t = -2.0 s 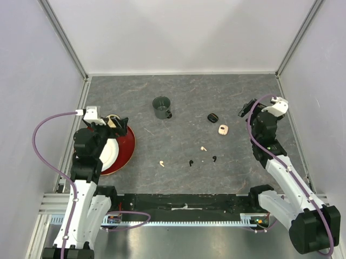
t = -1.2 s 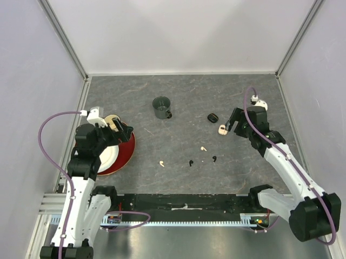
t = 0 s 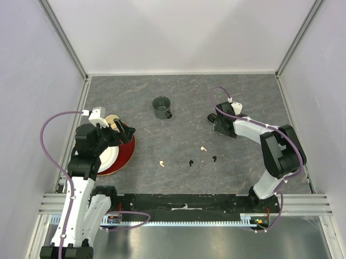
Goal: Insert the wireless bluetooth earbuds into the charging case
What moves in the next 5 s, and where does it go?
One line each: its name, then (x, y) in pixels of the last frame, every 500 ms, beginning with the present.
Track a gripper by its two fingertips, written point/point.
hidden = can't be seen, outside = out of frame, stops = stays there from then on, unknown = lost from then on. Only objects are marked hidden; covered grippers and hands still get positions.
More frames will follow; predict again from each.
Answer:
cream charging case: hidden hidden hidden hidden hidden (196, 123) (183, 135) (181, 137) stops
robot's left gripper: (119, 131)/(134, 129) (119, 131)/(134, 129) (119, 131)/(134, 129) (120, 131)/(135, 129) (131, 132)/(143, 133) (142, 129)/(151, 132) (166, 136)/(174, 140) (168, 134)/(176, 138) (173, 134)/(178, 138) (176, 137)/(180, 139) (178, 139)/(180, 141)
robot's right gripper: (218, 130)/(231, 134) (220, 130)/(230, 133) (220, 130)/(230, 132) (220, 131)/(229, 133) (217, 126)/(225, 126) (196, 128)/(203, 123) (183, 140)/(189, 131) (180, 143)/(185, 133) stops

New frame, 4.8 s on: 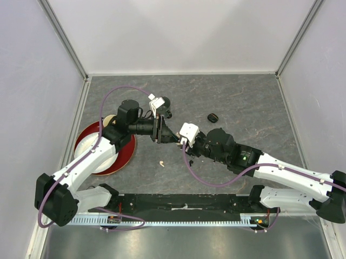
cream charging case: (180, 138) (180, 138) (180, 139) (180, 138) (175, 132) (167, 128) stops
robot's left gripper: (177, 139)/(180, 141) (178, 140)/(180, 142) (179, 141)/(181, 142) (180, 141)/(181, 142) (176, 134)/(178, 136) (166, 129)/(168, 132) stops
robot's right gripper: (179, 145)/(184, 135) (179, 144)/(183, 134) (178, 145)/(183, 136) (178, 145)/(183, 135) (177, 144)/(189, 128) (195, 109)/(208, 113) (172, 120)/(176, 132) (167, 120)/(169, 132) (168, 122)/(168, 131) stops

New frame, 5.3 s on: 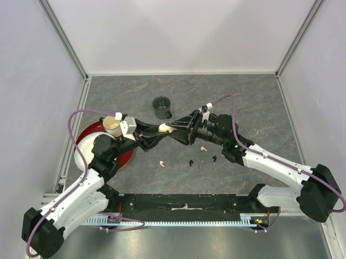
cream charging case: (165, 128) (164, 128) (163, 128) (163, 128) (163, 128) (162, 128) (157, 130) (150, 135) (155, 138) (158, 141) (159, 142)
robot's left gripper: (167, 128)/(169, 132) (167, 126)/(170, 132) (167, 125)/(170, 131) (167, 127)/(169, 131) (166, 126)/(169, 131) (167, 127)/(168, 130) (158, 127)/(160, 130) (154, 132)/(156, 136) (162, 137)/(163, 142) (163, 139)/(164, 143) (165, 144)/(166, 149)
robot's right gripper: (167, 125)/(167, 133) (165, 125)/(165, 133) (164, 125)/(163, 133) (164, 125)/(164, 133) (164, 125)/(163, 133) (164, 125)/(163, 133) (161, 124)/(164, 136) (166, 128)/(176, 126) (165, 142)/(177, 132) (164, 141)/(177, 132) (163, 136)/(176, 129)

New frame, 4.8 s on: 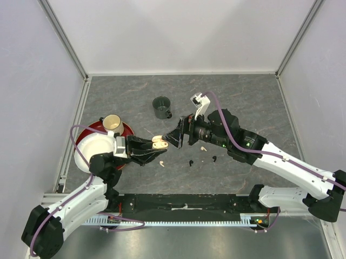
cream charging case: (159, 142) (157, 140) (155, 142) stops
robot's left gripper: (165, 144)/(166, 149) (163, 142)/(164, 146) (160, 143)/(161, 148) (158, 145)/(159, 150) (157, 145)/(158, 150) stops
robot's right gripper: (163, 136)/(177, 129) (167, 132)/(179, 125) (198, 120)/(217, 119) (202, 147)/(214, 139) (198, 153)/(206, 146) (198, 150)/(205, 145) (200, 149)/(206, 145) (201, 148)/(204, 147) (201, 145)/(204, 145) (197, 141)/(205, 142) (199, 145)/(207, 142)

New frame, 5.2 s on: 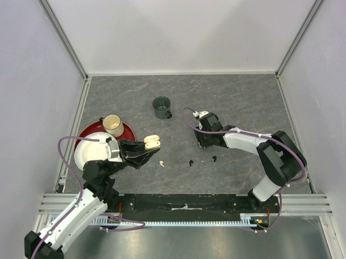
cream earbud: (203, 147) (203, 147) (203, 146) (202, 146) (203, 146) (203, 146) (203, 146) (203, 146) (203, 146) hidden (191, 125)
robot's right gripper: (199, 145)/(206, 142) (200, 145)/(204, 143) (201, 143)/(204, 143) (200, 142)/(206, 142) (201, 143)/(206, 142) (201, 143)/(205, 142) (201, 143)/(205, 143) (201, 143)/(205, 143) (202, 143)/(205, 143) (202, 144)/(205, 144) (193, 125)/(196, 125)

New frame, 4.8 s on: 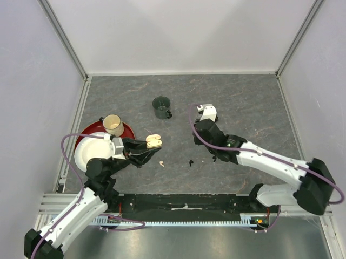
cream earbud: hidden (188, 125) (175, 129) (163, 132) (157, 133) (156, 134) (155, 135) (154, 135) (154, 136) stops
robot's right gripper: (195, 132)/(198, 132) (188, 125)/(190, 124) (170, 133)/(173, 132) (161, 131)/(164, 130) (156, 133)/(159, 132) (156, 133)/(158, 132) (155, 135)/(158, 133) (155, 135)/(158, 133) (155, 132)/(158, 131) (154, 135)/(157, 133) (154, 136)/(157, 134)

